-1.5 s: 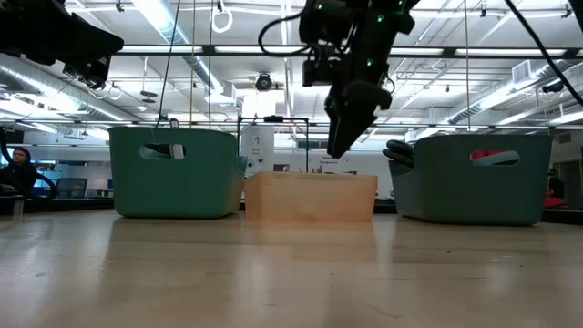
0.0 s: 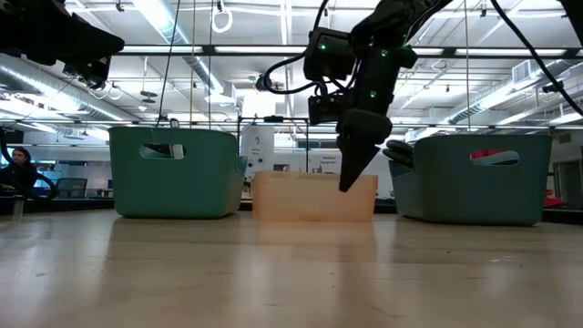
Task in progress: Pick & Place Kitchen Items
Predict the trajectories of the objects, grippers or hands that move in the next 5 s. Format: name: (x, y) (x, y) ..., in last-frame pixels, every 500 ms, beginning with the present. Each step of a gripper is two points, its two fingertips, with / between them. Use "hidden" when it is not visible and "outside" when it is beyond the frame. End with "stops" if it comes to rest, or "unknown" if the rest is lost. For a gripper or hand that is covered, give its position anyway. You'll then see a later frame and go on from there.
robot's left gripper: (123, 57)/(121, 55) (123, 57)/(121, 55) (123, 57)/(121, 55) (134, 32)/(132, 31) (142, 39)/(142, 39) (140, 48)/(140, 48) (140, 50)/(140, 50) (137, 56)/(137, 56) (132, 77)/(131, 77) (144, 81)/(144, 81) (144, 80)/(143, 79)
robot's right gripper: (342, 191)/(342, 191) (338, 190)/(338, 190) (330, 179)/(329, 179) (313, 59)/(310, 69) outside (433, 28)/(432, 28) (451, 36)/(451, 36) stops

